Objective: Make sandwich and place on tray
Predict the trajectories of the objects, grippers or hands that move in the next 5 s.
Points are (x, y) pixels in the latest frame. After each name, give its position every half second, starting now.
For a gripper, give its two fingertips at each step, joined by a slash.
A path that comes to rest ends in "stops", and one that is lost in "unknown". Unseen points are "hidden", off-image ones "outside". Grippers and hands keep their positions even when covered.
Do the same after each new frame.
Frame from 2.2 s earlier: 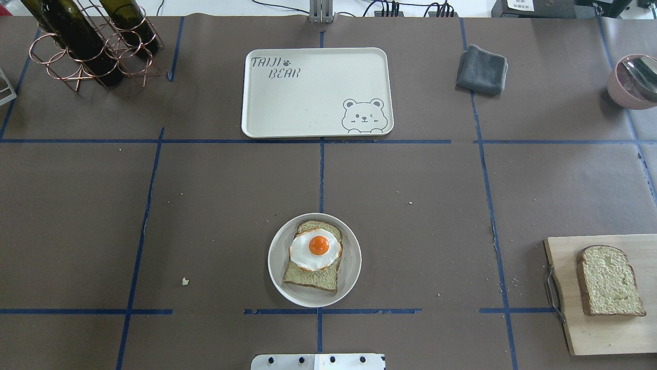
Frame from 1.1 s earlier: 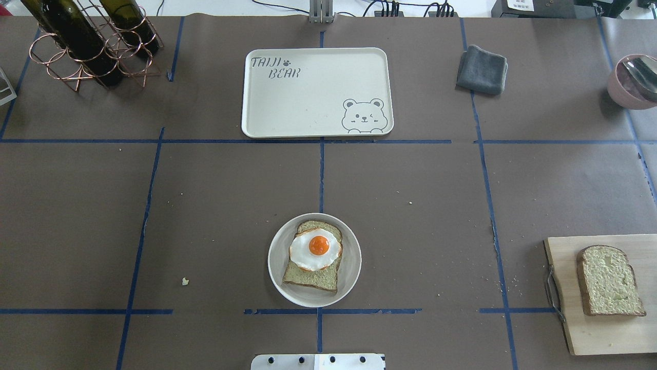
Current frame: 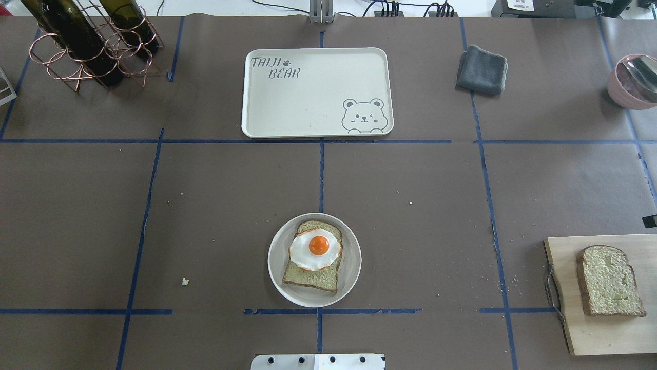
plain bread slice: (610, 281) (610, 281) (610, 281) (610, 281) (609, 282) (603, 285) (586, 282) (547, 260) (468, 238) (370, 243) (325, 248)
robot's right gripper: (644, 222)/outside (611, 247)/(641, 242) (610, 259)/(634, 254) (606, 266)/(627, 261) (609, 266)/(618, 264) (607, 266)/(610, 265) (598, 262)/(599, 262) (569, 244)/(570, 244) (486, 212)/(487, 212) (383, 218)/(385, 218) (338, 231)/(339, 232)

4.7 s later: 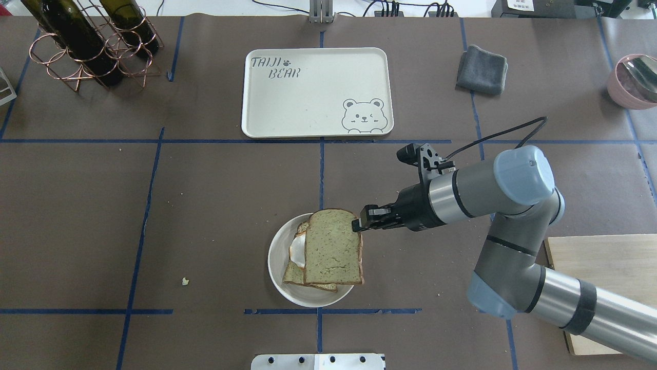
plain bread slice: (334, 248) (320, 248) (315, 250) stops
robot's left gripper: outside outside outside outside outside outside outside outside (93, 153)/(123, 162) (220, 200)/(253, 202) (261, 224)/(280, 223)
robot's right gripper: (355, 226)/(357, 226) (336, 230)/(338, 230) (335, 234)/(337, 234) (337, 230)/(349, 232) (368, 186)/(401, 194) (464, 164)/(496, 164) (587, 169)/(617, 160) outside outside stops

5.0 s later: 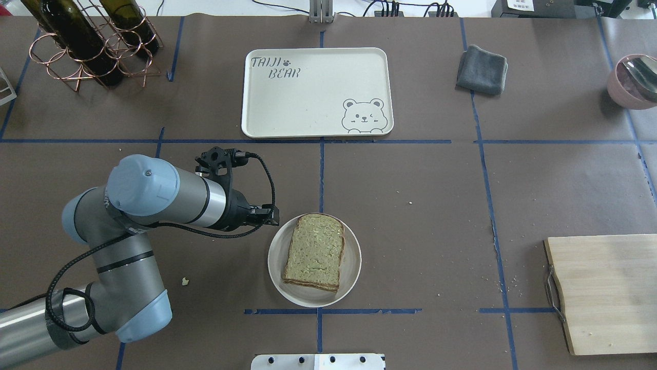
plain bread slice: (314, 251) (314, 251) (316, 251) (322, 239) (322, 203) (316, 143) (321, 90) (324, 71) stops
round white plate: (314, 260) (314, 260) (315, 260) (318, 252) (315, 220) (309, 159) (313, 104) (317, 83) stops
plain bread slice: (314, 257) (314, 257) (315, 257) (319, 248) (317, 215) (311, 155) (315, 100) (319, 82) stops
fried egg: hidden hidden hidden hidden hidden (310, 148) (314, 95) (319, 76) stops
robot's left gripper: (259, 222)/(280, 221) (267, 237)/(283, 237) (271, 247)/(283, 246) (278, 247)/(279, 247) (274, 220)/(275, 220) (264, 160)/(265, 160) (272, 98)/(273, 98) (280, 84)/(281, 84) (271, 82)/(293, 76) (232, 94)/(267, 88) (119, 101)/(159, 108)

